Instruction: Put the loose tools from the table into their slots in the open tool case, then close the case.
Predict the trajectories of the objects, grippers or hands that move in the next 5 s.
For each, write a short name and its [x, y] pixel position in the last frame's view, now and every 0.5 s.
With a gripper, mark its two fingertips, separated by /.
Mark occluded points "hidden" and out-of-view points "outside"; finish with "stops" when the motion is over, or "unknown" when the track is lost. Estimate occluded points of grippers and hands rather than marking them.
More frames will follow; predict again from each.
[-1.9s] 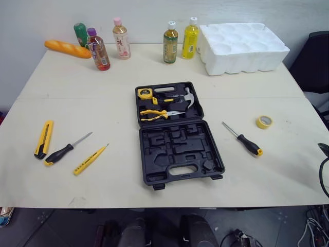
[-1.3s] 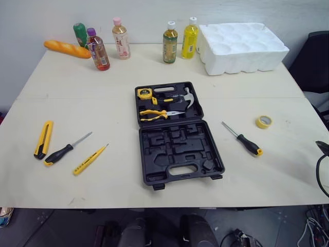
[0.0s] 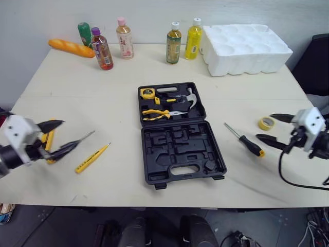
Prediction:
black tool case: [179, 135] [180, 135] [180, 135] [180, 135] [180, 136] [179, 143] [180, 148] [181, 151] [180, 151] [177, 151] [175, 150]
black and yellow screwdriver: [67, 149] [68, 149] [69, 148] [69, 148] [70, 148] [71, 147] [73, 146] [74, 146] [73, 146] [70, 148] [66, 150]
black and yellow screwdriver: [248, 143] [249, 143] [249, 143] [250, 144] [250, 144] [252, 144] [253, 145] [254, 146] [254, 146] [251, 144] [247, 143]
yellow voltage tester pen: [92, 159] hidden hidden hidden hidden hidden hidden [98, 156] [97, 156] [94, 158] [91, 160]
left gripper: [65, 121]/[80, 141] [95, 125]/[104, 137] [125, 128]/[128, 133] [140, 129]/[141, 131] [145, 129]/[145, 131] [144, 130]/[144, 133] [146, 132]/[146, 135] [142, 135]/[142, 137] [95, 126]/[95, 129] [19, 129]/[39, 139] outside
right gripper: [269, 115]/[256, 135] [249, 117]/[240, 129] [229, 118]/[225, 123] [215, 119]/[214, 121] [208, 120]/[207, 123] [210, 130]/[209, 133] [213, 136]/[213, 139] [216, 141]/[215, 143] [254, 138]/[253, 141] [316, 131]/[306, 147] outside

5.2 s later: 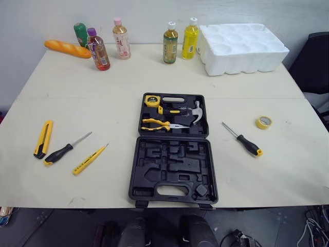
black tool case: [174, 150] [175, 150] [176, 150] [176, 151] [177, 151] [177, 151] [177, 151] [178, 151] [180, 151] [183, 151] [184, 151]
black and yellow screwdriver: [64, 151] [65, 150] [67, 149] [67, 149] [68, 149] [68, 149] [70, 148] [76, 146] [125, 128] [176, 136] [175, 141]
black and yellow screwdriver: [245, 142] [246, 142] [248, 143] [248, 143] [249, 144] [249, 144] [249, 144] [251, 144] [253, 145] [256, 146] [258, 147]
yellow voltage tester pen: [89, 161] [90, 160] [91, 159] [92, 159] [93, 158] [93, 158] [93, 158] [95, 157] [96, 157] [99, 155] [101, 154]
left gripper: outside [0, 139]/[16, 152] [15, 140]/[30, 154] [41, 141]/[54, 157] [59, 143]/[70, 160] [61, 146]/[72, 161] [64, 149]/[72, 159] [71, 148]/[76, 155] [120, 126]/[122, 136] [171, 134]/[167, 142] [170, 138]/[167, 144]
right gripper: outside [303, 111]/[280, 129] [280, 114]/[262, 135] [242, 118]/[232, 144] [217, 121]/[212, 151] [215, 124]/[210, 153] [217, 125]/[212, 155] [218, 125]/[213, 155] [233, 129]/[226, 157] [234, 136]/[228, 163] [234, 138]/[227, 165]

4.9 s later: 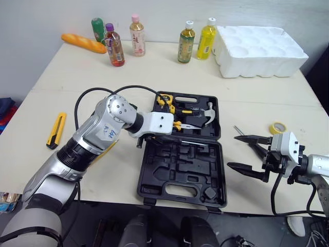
black and yellow screwdriver: [175, 140] [174, 143] [174, 144] [174, 144] [174, 145] [175, 145] [175, 145] [175, 145] [174, 146] [175, 149] [173, 149]
left gripper: [170, 138]/[167, 144] [170, 140]/[167, 146] [170, 140]/[167, 147] [174, 139]/[170, 150] [177, 122]/[173, 140] [178, 123]/[175, 138] [175, 140]/[174, 144] [178, 142]/[178, 145] [178, 144]/[178, 147] [179, 146]/[178, 150] [175, 147]/[175, 150]
right gripper: [233, 137]/[227, 164] [235, 140]/[228, 166] [237, 140]/[229, 164] [237, 134]/[226, 158] [240, 130]/[228, 154] [244, 127]/[231, 151] [245, 128]/[231, 151] [243, 134]/[230, 157] [243, 137]/[230, 161] stops

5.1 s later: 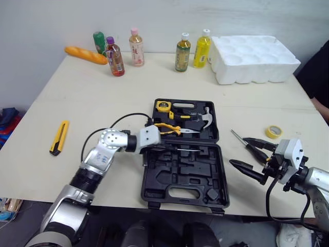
black tool case: [185, 156] [185, 154] [184, 153] [181, 153] [179, 152] [181, 152] stops
black and yellow screwdriver: [255, 151] [256, 149] [255, 148] [252, 146] [250, 145] [251, 145] [253, 146] [255, 146] [254, 144] [253, 142] [232, 144]
yellow voltage tester pen: hidden [100, 158] [97, 160] [95, 160] [94, 161] [95, 160] [96, 159] [97, 159] [97, 159] [96, 159] hidden
left gripper: [173, 146]/[173, 149] [119, 132]/[120, 140] [20, 133]/[43, 146] [29, 133]/[51, 147] [38, 132]/[59, 147] [108, 124]/[118, 149] [147, 127]/[151, 156] [157, 131]/[161, 162] [156, 134]/[159, 165] [155, 137]/[157, 169] [151, 140]/[153, 171]
right gripper: [242, 139]/[229, 161] [283, 138]/[263, 159] outside outside [328, 144]/[319, 160] [301, 142]/[281, 157] [283, 146]/[266, 158] [272, 147]/[258, 157] [267, 145]/[256, 155] [261, 144]/[254, 152] [238, 144]/[233, 152]

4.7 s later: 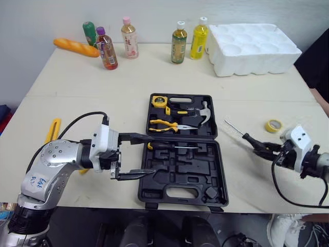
black tool case: [182, 153] [183, 153] [183, 152] [183, 152] [182, 152] [183, 152] [182, 152] [182, 152] [179, 152] stops
black and yellow screwdriver: [169, 146] [169, 146] [169, 146] [169, 146] [169, 146] [169, 146] [169, 146] [168, 146] [166, 146] stops
black and yellow screwdriver: [252, 141] [218, 146] [190, 154] [192, 154] [193, 154] [195, 155] [195, 155] [194, 155] [191, 155] stops
left gripper: [155, 138]/[156, 171] [148, 141]/[150, 172] [143, 143]/[146, 172] [144, 143]/[147, 172] [143, 144]/[147, 173] [143, 142]/[147, 171] [143, 141]/[148, 169] [144, 140]/[149, 167] [144, 140]/[149, 168] [144, 142]/[149, 170] [137, 144]/[143, 171]
right gripper: [259, 143]/[253, 151] [224, 145]/[220, 152] [195, 151]/[193, 158] [197, 151]/[195, 158] [198, 150]/[196, 158] [204, 140]/[198, 158] [196, 144]/[193, 156] [187, 150]/[186, 154] [184, 151]/[184, 154] [180, 151]/[180, 155] [184, 152]/[183, 155]

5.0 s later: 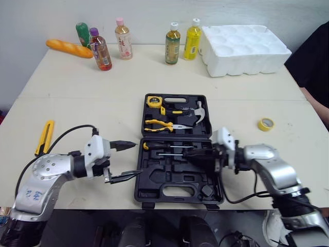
yellow voltage tester pen: hidden hidden hidden [89, 163] [90, 162] [91, 162] [91, 162] [93, 162] [97, 160] [120, 157] [148, 154]
left gripper: [137, 144]/[143, 171] outside outside outside outside [67, 158]/[80, 176] [82, 156]/[95, 172] [89, 158]/[96, 167] [96, 157]/[99, 163] [118, 154]/[119, 161] [146, 151]/[145, 159]
right gripper: [184, 152]/[183, 155] outside outside outside outside [231, 137]/[225, 165] [207, 143]/[207, 175] [205, 142]/[204, 174] [205, 140]/[204, 172] [214, 141]/[212, 172] [225, 145]/[221, 174]

